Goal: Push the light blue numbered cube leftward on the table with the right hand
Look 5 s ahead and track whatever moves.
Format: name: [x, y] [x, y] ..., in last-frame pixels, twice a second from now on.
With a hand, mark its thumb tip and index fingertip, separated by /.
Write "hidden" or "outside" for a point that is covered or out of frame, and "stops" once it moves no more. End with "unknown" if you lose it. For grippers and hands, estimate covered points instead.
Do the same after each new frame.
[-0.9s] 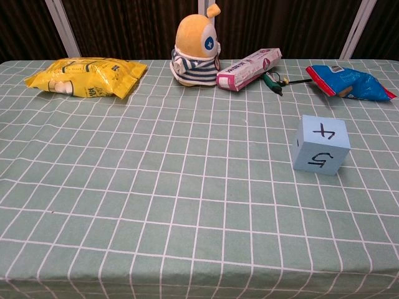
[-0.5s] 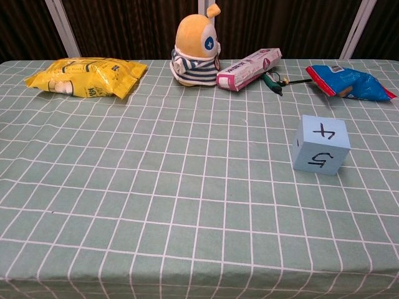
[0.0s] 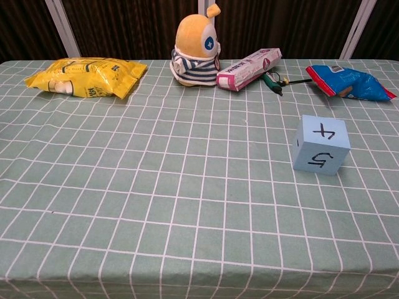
light blue numbered cube: [320, 145] [320, 145] [316, 142] [309, 138] [301, 135] [295, 137] [287, 139] [280, 148] [279, 158] [290, 168] [289, 169]
five-fingered robot hand: outside outside outside [391, 154]/[327, 117] [379, 135]/[312, 110] [369, 128]/[302, 111] [349, 125]/[284, 113] [329, 130]/[265, 125] [321, 143]/[256, 144] [324, 149]/[269, 163] [314, 133]/[237, 121]

